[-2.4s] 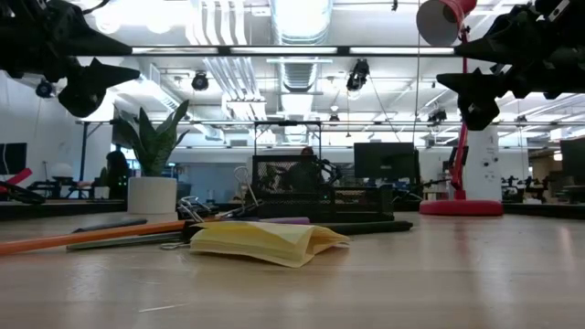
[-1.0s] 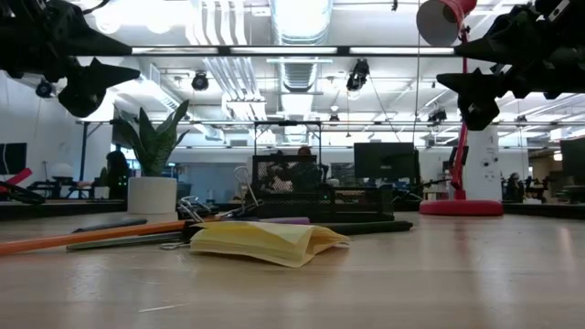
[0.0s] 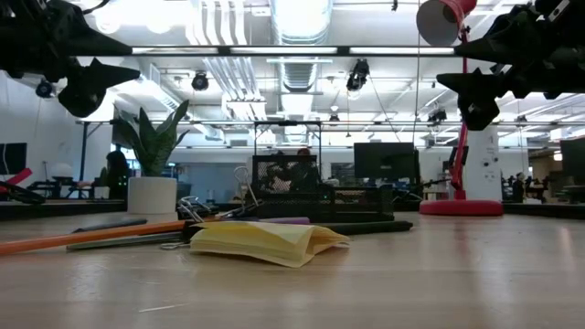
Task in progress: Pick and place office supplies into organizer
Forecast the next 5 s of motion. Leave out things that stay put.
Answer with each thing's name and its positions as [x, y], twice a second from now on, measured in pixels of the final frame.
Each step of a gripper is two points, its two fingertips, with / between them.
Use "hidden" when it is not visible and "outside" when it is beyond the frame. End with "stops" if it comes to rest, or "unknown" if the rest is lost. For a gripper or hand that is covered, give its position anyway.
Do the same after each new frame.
robot's right gripper: [452, 52]/[436, 77] [452, 52]/[436, 77] [452, 52]/[436, 77] [452, 52]/[437, 77] [452, 52]/[436, 77] [452, 52]/[436, 77] [452, 52]/[436, 77] [452, 51]/[437, 77] [452, 51]/[437, 77] [443, 54]/[431, 79] [424, 45]/[420, 72]

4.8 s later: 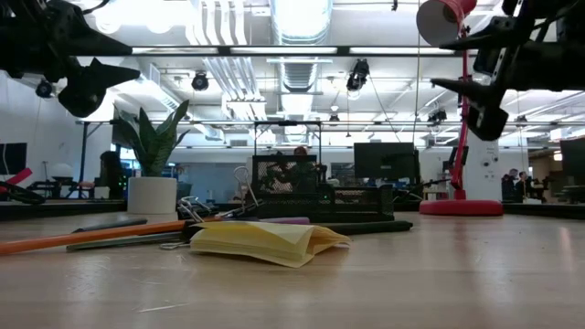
large black binder clip: [243, 205] [243, 205] [243, 205] [243, 205] [243, 205] [243, 205] [243, 205] [243, 205] [243, 205] [243, 205] [248, 190]
robot's left gripper: [136, 79]/[131, 61] [136, 79]/[131, 61] [141, 44]/[134, 18] [141, 24]/outside [142, 35]/[132, 8] [140, 52]/[131, 26] stops
robot's right gripper: [435, 49]/[429, 79] [414, 24]/[411, 52] [366, 23]/[368, 51] [345, 56]/[351, 78] [317, 103]/[302, 111] [261, 141]/[246, 146] [247, 160]/[234, 163] [241, 173]/[229, 176] [248, 187]/[238, 187] [247, 190]/[243, 190] [241, 186]/[241, 187]

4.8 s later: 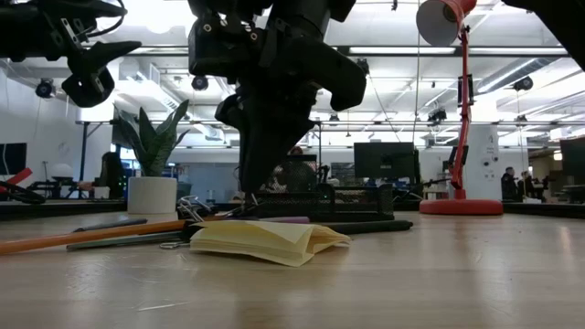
large black binder clip: [243, 205] [255, 169] [267, 147] [273, 176] [271, 200] [271, 207] stops
robot's left gripper: [139, 52]/[130, 26] [139, 52]/[130, 25] [139, 50]/[130, 24] [140, 51]/[131, 25] [140, 50]/[131, 24] [144, 60]/[138, 34] [137, 74]/[129, 46] [133, 89]/[126, 61] [133, 89]/[126, 62] [133, 90]/[126, 62] [137, 91]/[131, 65]
robot's right gripper: [246, 191]/[245, 191] [232, 142]/[232, 142] [261, 130]/[261, 130] [269, 171]/[269, 171] [270, 188]/[271, 188] [246, 171]/[257, 173] [206, 154]/[216, 166] [182, 191]/[192, 199] [182, 195]/[193, 204] [183, 197]/[190, 206] [177, 196]/[180, 200]

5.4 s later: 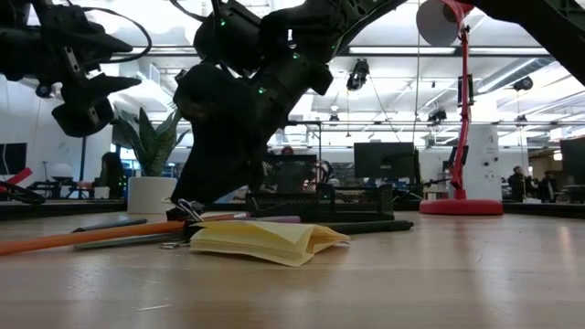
black binder clip: [182, 213] [176, 213] [175, 213] [174, 213] [170, 213] [167, 213] [167, 190] [221, 164] [269, 172] [290, 196] [289, 202]
grey pen: [138, 240] [149, 243] stops
robot's left gripper: [136, 91]/[131, 64] [136, 92]/[131, 65] [136, 92]/[131, 65] [136, 91]/[131, 64] [136, 91]/[131, 64] [136, 91]/[131, 64] [136, 91]/[131, 64] [138, 86]/[132, 58] [146, 86]/[142, 60] stops
robot's right gripper: [174, 205]/[183, 214] [169, 198]/[178, 210] [158, 166]/[163, 180] [164, 206]/[169, 214] [157, 198]/[163, 208] [159, 201]/[161, 203] [163, 195]/[163, 195] [203, 155]/[204, 155] [277, 155]/[277, 155] [283, 192]/[283, 191] [276, 194]/[277, 194]

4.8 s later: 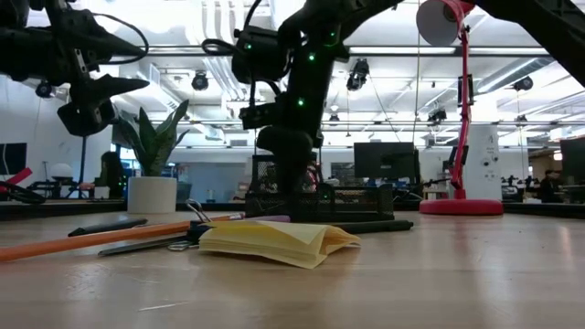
grey pen: [153, 244] [153, 244] [153, 244] [153, 244] [153, 244] [153, 244] [153, 244] [147, 245] [135, 246] stops
purple pen: [253, 221] [253, 221] [253, 221] [253, 221] [253, 221] [253, 221] [253, 221] [258, 221] [267, 222] stops
robot's left gripper: [146, 91]/[143, 66] [150, 85]/[147, 60] [150, 85]/[148, 60] [149, 86]/[148, 59] [146, 88]/[146, 61] [151, 65]/[148, 36] [129, 61]/[122, 27] [125, 61]/[118, 27] [126, 64]/[119, 29] [131, 54]/[123, 19] [133, 55]/[126, 21]
robot's right gripper: [283, 196]/[283, 196] [275, 194]/[276, 193] [232, 157]/[238, 154] [204, 138]/[212, 139] [191, 121]/[205, 131] [198, 105]/[194, 114] [213, 189]/[205, 182] [221, 223]/[212, 216] [231, 232]/[222, 227] [237, 236]/[235, 235] [229, 205]/[228, 205]

